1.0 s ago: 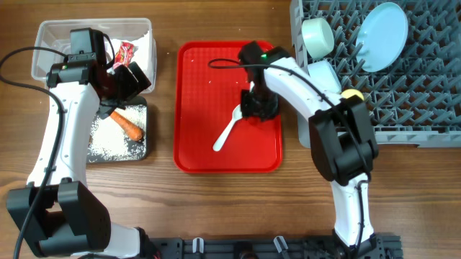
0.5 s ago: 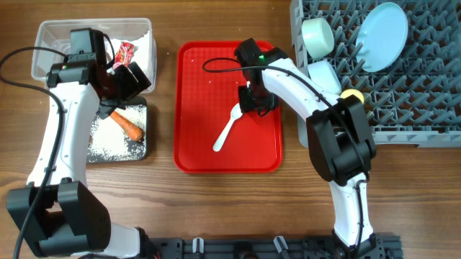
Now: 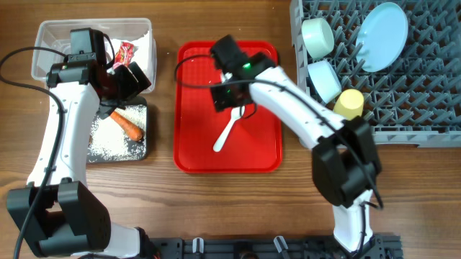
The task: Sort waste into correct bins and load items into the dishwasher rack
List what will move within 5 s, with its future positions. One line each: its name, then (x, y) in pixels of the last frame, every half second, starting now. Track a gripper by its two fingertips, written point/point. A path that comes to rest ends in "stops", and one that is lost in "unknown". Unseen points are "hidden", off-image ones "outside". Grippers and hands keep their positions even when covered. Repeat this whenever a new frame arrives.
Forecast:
white plastic spoon: (229, 127) (233, 132) (247, 132) (261, 131) (269, 128) (347, 104) (395, 101) (402, 125) (408, 132) hidden hidden
robot's right gripper: (217, 104)/(237, 99) (227, 129)/(247, 122) (249, 121)/(256, 120) (259, 115)/(260, 115) (264, 108)/(265, 108) (352, 61)/(354, 62) (426, 87)/(427, 88) (416, 88)/(430, 112) (403, 67)/(428, 88) (364, 120)/(407, 129) (367, 98)/(413, 100)

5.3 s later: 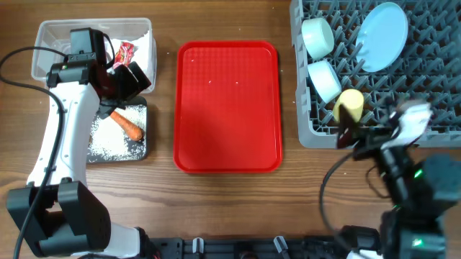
robot's left gripper: (117, 104)/(146, 83) (117, 104)/(146, 83) (117, 104)/(146, 83) (117, 104)/(146, 83) (116, 105)/(146, 84) (111, 69)/(145, 58) (126, 113)/(161, 113) (129, 132)/(164, 135) (128, 135)/(164, 139) stops
robot's right gripper: (340, 107)/(383, 100) (337, 129)/(375, 129) (334, 131)/(371, 132) stops

